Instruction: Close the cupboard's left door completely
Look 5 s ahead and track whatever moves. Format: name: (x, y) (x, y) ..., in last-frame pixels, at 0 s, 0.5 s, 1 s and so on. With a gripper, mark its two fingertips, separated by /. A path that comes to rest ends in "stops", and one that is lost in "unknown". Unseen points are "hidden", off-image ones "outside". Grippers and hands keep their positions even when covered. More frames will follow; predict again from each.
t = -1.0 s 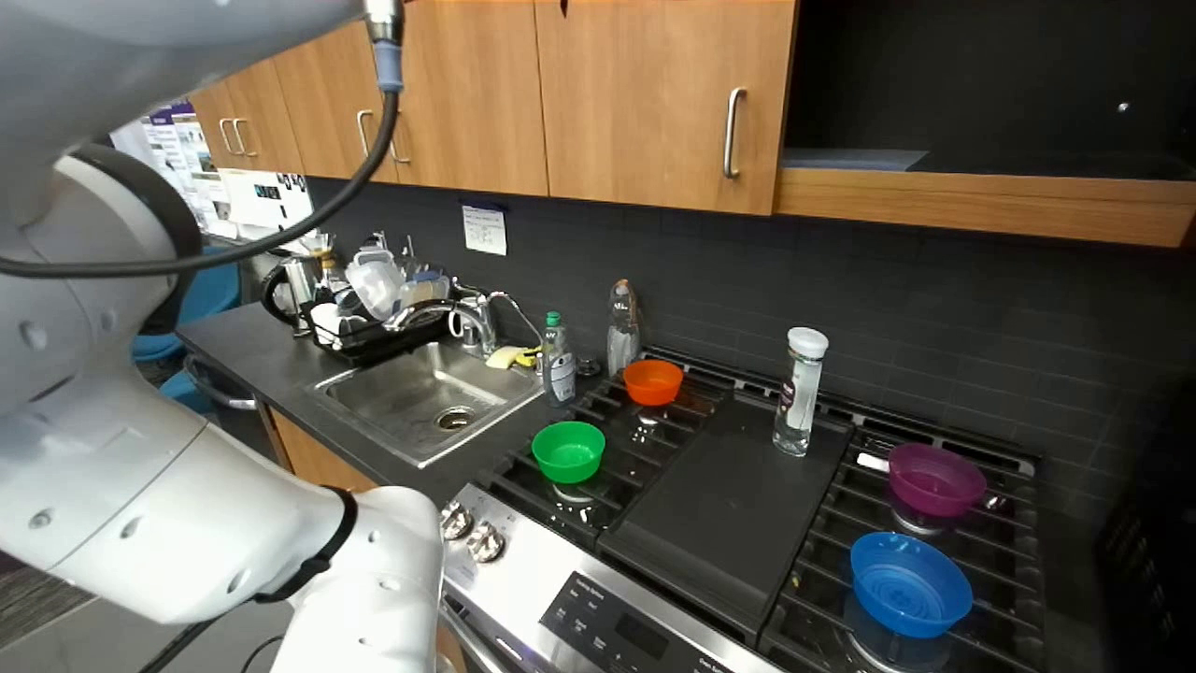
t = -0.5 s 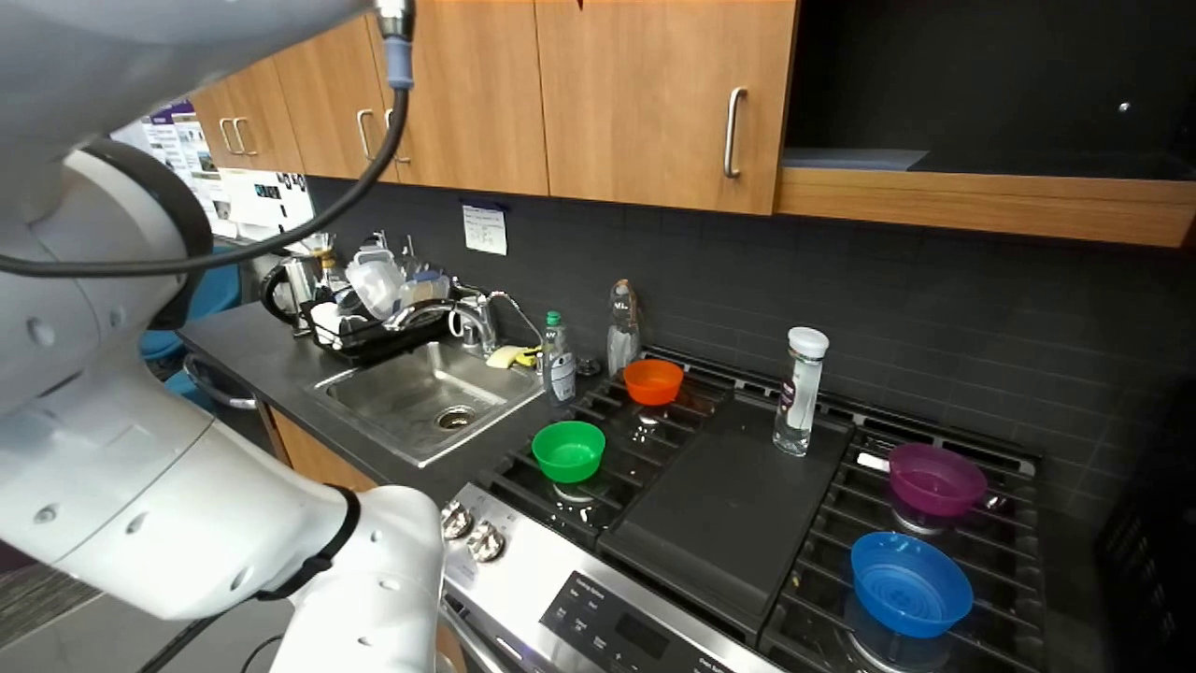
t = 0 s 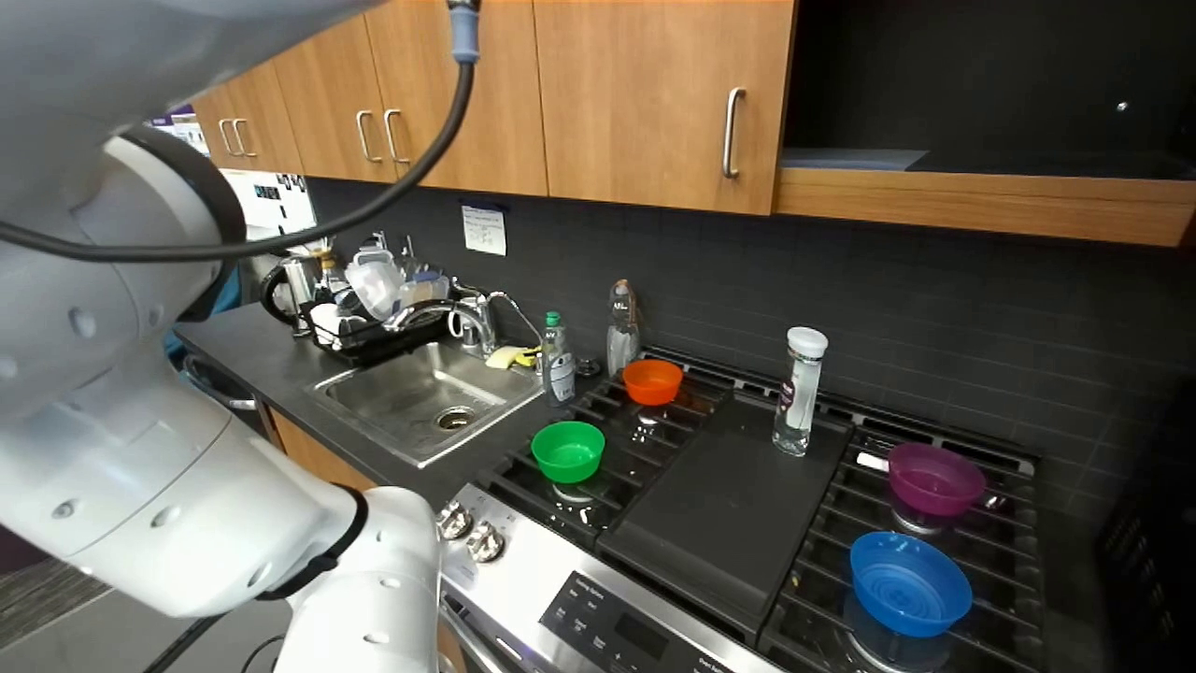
wooden cupboard door with yellow note: hidden hidden hidden hidden hidden (1091, 227) (996, 134) (986, 124) (992, 116) stops
gripper: outside outside outside outside outside outside outside outside outside/(649, 9) (778, 93)/(702, 102) (770, 185)/(701, 184)

